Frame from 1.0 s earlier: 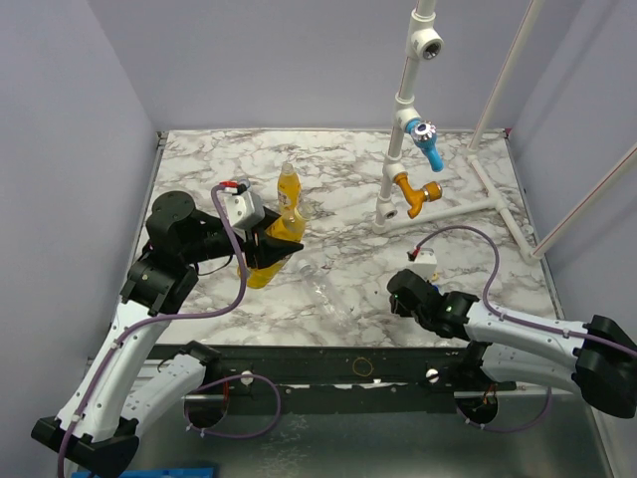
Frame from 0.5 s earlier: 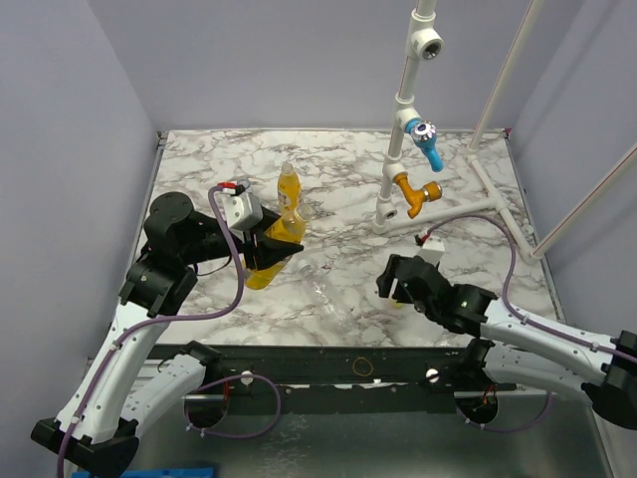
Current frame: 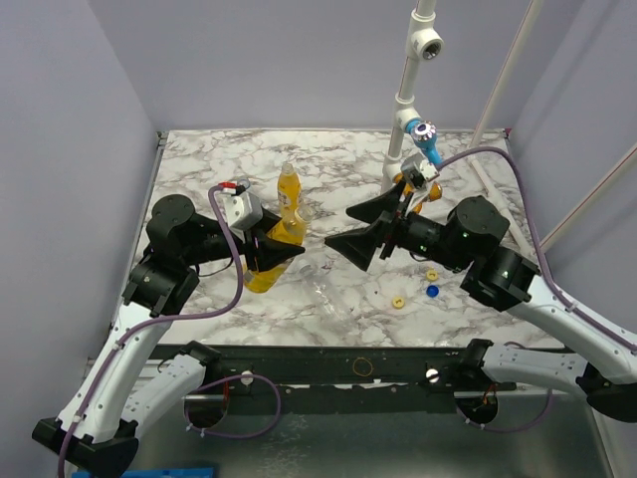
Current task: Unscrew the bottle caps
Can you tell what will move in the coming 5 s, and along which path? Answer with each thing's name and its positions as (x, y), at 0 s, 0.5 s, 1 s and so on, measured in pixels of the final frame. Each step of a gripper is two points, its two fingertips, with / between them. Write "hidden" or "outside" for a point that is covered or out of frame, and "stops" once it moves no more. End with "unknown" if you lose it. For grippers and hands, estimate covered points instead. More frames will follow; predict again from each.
orange soda bottle: (276, 251) (276, 252) (287, 236) (318, 222) (323, 226) (322, 223) (313, 218) (296, 225) (287, 230) stops
orange soda bottle: (290, 195) (290, 195) (290, 195) (290, 195) (290, 195) (290, 195) (288, 192) (281, 171) (278, 154) stops
white pipe frame with taps: (463, 144) (463, 144) (463, 144) (463, 144) (463, 144) (463, 144) (463, 144) (463, 144) (467, 138) (482, 118) (485, 120)
robot's left gripper: (301, 230)/(305, 247) (302, 228)/(307, 245) (298, 217)/(309, 256) (237, 184)/(273, 212) (225, 200)/(263, 217) (222, 196)/(260, 213) (222, 176)/(262, 193) (213, 170)/(254, 187) (108, 171)/(145, 164) (138, 208)/(170, 202) (166, 227)/(195, 224)
robot's right gripper: (326, 237)/(346, 210) (293, 219)/(303, 201) (294, 206)/(300, 198) (318, 202)/(327, 196) (318, 209)/(327, 204) (314, 217)/(335, 205) (322, 207)/(354, 191) (387, 197)/(428, 190) (428, 170)/(474, 177) (455, 163)/(492, 178) (465, 194)/(497, 212)

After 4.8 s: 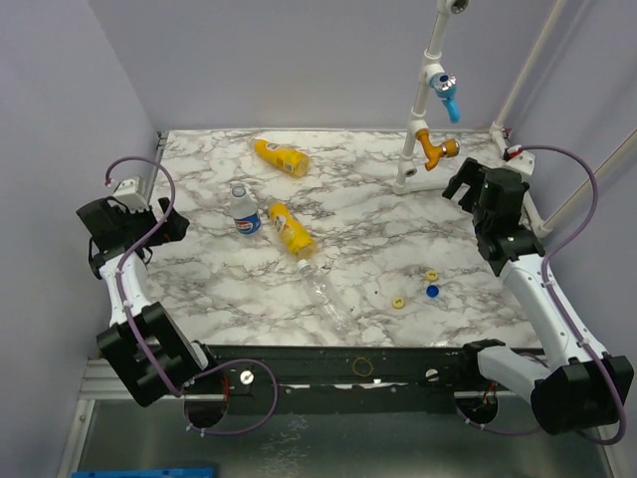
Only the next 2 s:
white pipe frame with taps: (485, 116) (487, 125) (488, 135) (499, 151) (449, 249)
robot's left gripper: (157, 222)/(187, 219) (184, 225)/(212, 222) (203, 215)/(230, 213) (209, 223)/(237, 222) (207, 217)/(236, 217)
robot's right gripper: (455, 178)/(489, 195) (478, 223)/(508, 243) (463, 209)/(495, 222) (452, 219)/(484, 228) (451, 218)/(483, 224)

